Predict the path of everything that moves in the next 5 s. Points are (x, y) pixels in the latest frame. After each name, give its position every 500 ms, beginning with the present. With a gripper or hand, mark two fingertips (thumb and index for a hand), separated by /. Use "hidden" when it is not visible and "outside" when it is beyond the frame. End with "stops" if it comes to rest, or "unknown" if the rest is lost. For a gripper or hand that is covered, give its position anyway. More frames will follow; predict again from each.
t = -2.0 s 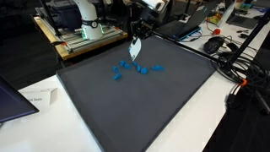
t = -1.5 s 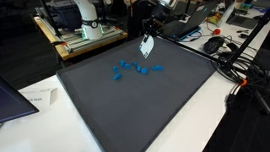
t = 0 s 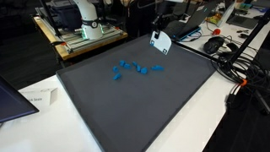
white plastic scraper: (161, 42) (162, 39) (164, 39) (161, 44) (154, 50) (153, 53) (147, 58) (140, 60) (133, 62) (127, 65) (122, 65)
gripper: (156, 38)/(157, 38) (156, 37)/(156, 36) (158, 37)/(158, 37) (154, 42)/(155, 41) (147, 47)/(148, 47) (148, 49)/(149, 49) (143, 54)/(143, 54) (136, 57)/(137, 57) (130, 60)/(130, 60) (123, 61)/(123, 60) (118, 61)/(118, 61)

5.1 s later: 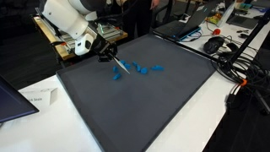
white plastic scraper: (121, 65) (117, 62) (114, 60) (114, 57) (116, 55) (117, 52) (118, 48) (123, 47) (129, 44) (134, 41) (136, 44)
human hand: (151, 5)/(151, 9) (151, 5)/(150, 9) (150, 5)/(149, 9) (150, 5)/(149, 9) (150, 5)/(150, 9) (151, 5)/(150, 9) (151, 5)/(150, 9) (153, 6)/(152, 9) (155, 6)/(154, 10) (158, 7)/(157, 11) (158, 7)/(157, 11)
gripper: (117, 61)/(118, 61) (113, 60)/(114, 60) (110, 57)/(110, 57) (110, 58)/(110, 57) (113, 55)/(113, 55) (113, 52)/(114, 51) (114, 49)/(114, 49) (120, 48)/(120, 47) (127, 43)/(127, 43) (131, 40)/(132, 40) (133, 44)/(133, 44)

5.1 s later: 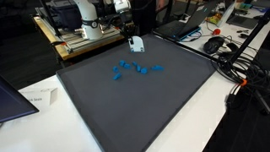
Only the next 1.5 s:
gripper: (133, 44)/(133, 44) (134, 44)/(134, 43) (132, 48)/(133, 48) (130, 51)/(131, 51)

